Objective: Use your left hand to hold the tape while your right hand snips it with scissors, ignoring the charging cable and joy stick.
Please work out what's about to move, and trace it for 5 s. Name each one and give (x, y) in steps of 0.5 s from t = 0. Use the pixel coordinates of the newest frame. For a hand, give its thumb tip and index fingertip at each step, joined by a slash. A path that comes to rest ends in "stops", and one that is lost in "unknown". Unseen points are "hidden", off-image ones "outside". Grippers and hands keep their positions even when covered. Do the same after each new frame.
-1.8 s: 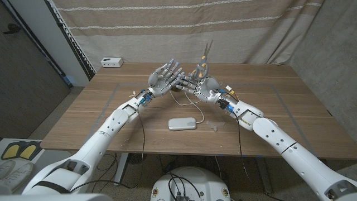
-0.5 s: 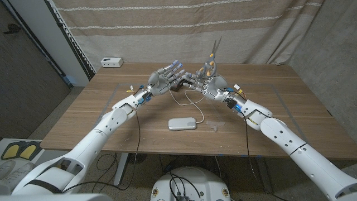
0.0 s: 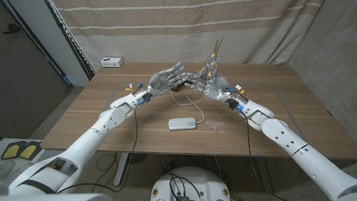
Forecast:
grey and orange scissors: (213, 59) (214, 59) (214, 58) (216, 57) (217, 56) stops
left robot hand: (172, 70)/(180, 64) (174, 72)/(182, 66) (176, 74)/(184, 69) (179, 76)/(185, 71) (182, 79)/(188, 75) (185, 82)/(194, 79) (187, 83)/(197, 82) (190, 87)/(200, 86) (193, 93)/(203, 92) (196, 99)/(205, 95) (199, 105)/(207, 98)
right robot hand: (208, 66)/(187, 74) (209, 66)/(188, 73) (209, 65)/(189, 73) (210, 64)/(190, 71) (212, 62)/(192, 70) stops

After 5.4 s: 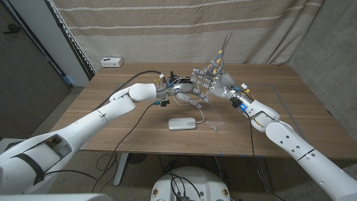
grey and orange scissors: (220, 56) (220, 56) (219, 56) (217, 56) (216, 56) (215, 57) (215, 57) stops
left robot hand: (201, 108)/(208, 101) (203, 110)/(209, 104) (204, 113)/(210, 106) (204, 115)/(211, 108) (205, 117)/(213, 111) (206, 119)/(215, 113) (207, 122)/(216, 116) (208, 125)/(217, 118) (209, 126)/(218, 120) (209, 127)/(218, 121) (210, 128)/(220, 122)

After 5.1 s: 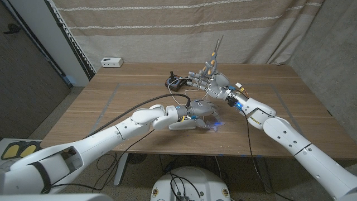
left robot hand: (210, 128)/(220, 122) (211, 129)/(220, 123) (213, 129)/(221, 123) (214, 129)/(221, 123) (215, 128)/(221, 123) (215, 127)/(219, 124) (215, 126)/(218, 124) (214, 124)/(217, 123) (214, 122)/(217, 122) (213, 120)/(216, 122) (211, 120)/(215, 123)

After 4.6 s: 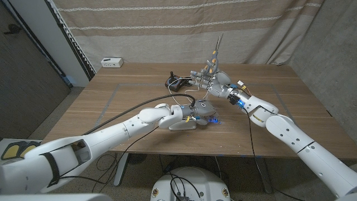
clear tape strip: (216, 122) (215, 123) (214, 121) (214, 118) (213, 114) (213, 109) (212, 106) (211, 104) (210, 102) (208, 99) (207, 95)
left robot hand: (213, 120)/(216, 122) (211, 120)/(214, 123) (209, 120)/(212, 122) (208, 115)/(211, 117) (207, 110)/(211, 110) (207, 104)/(210, 104) (205, 99)/(209, 99) (203, 96)/(207, 95) (201, 92)/(205, 92) (200, 89)/(204, 87) (198, 84)/(202, 81)

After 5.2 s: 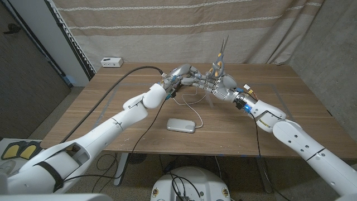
grey and orange scissors: (219, 59) (219, 61) (219, 63) (219, 65) (219, 67) (218, 70) (218, 74) (219, 77) (220, 78) (219, 79) (217, 80)
clear tape strip: (207, 93) (206, 91) (205, 88) (204, 84) (204, 82) (203, 79) (204, 77) (205, 75) (210, 68) (211, 65) (211, 65)
left robot hand: (197, 81)/(201, 78) (196, 78)/(201, 75) (197, 75)/(202, 73) (198, 72)/(202, 70) (198, 69)/(202, 68) (197, 66)/(201, 66) (198, 65)/(202, 64) (199, 62)/(202, 61) (199, 58)/(203, 56) (200, 54)/(204, 53) (201, 52)/(205, 51)
right robot hand: (214, 65)/(195, 75) (214, 67)/(195, 77) (213, 69)/(194, 79) (213, 71)/(194, 81) (213, 72)/(194, 82) (213, 75)/(194, 85) (213, 79)/(194, 90) (213, 82)/(195, 92) (213, 82)/(195, 93) (212, 84)/(195, 95) (210, 85)/(193, 96)

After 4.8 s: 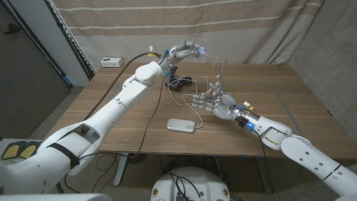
grey and orange scissors: (218, 80) (216, 80) (214, 82) (211, 84) (209, 85) (207, 86) (205, 87) (204, 87) (203, 87) stops
left robot hand: (201, 53)/(205, 52) (201, 51)/(205, 49) (203, 48)/(207, 46) (203, 45)/(207, 43) (203, 42)/(207, 40) (204, 40)/(209, 39) (206, 39)/(210, 37) (207, 40)/(212, 38) stops
right robot hand: (211, 85)/(194, 96) (210, 85)/(192, 96) (208, 86)/(190, 98) (206, 88)/(188, 100) (203, 89)/(185, 101) (202, 90)/(184, 102) (201, 90)/(182, 103) (200, 90)/(181, 102) (199, 90)/(180, 102) (198, 89)/(178, 100) (197, 88)/(176, 99)

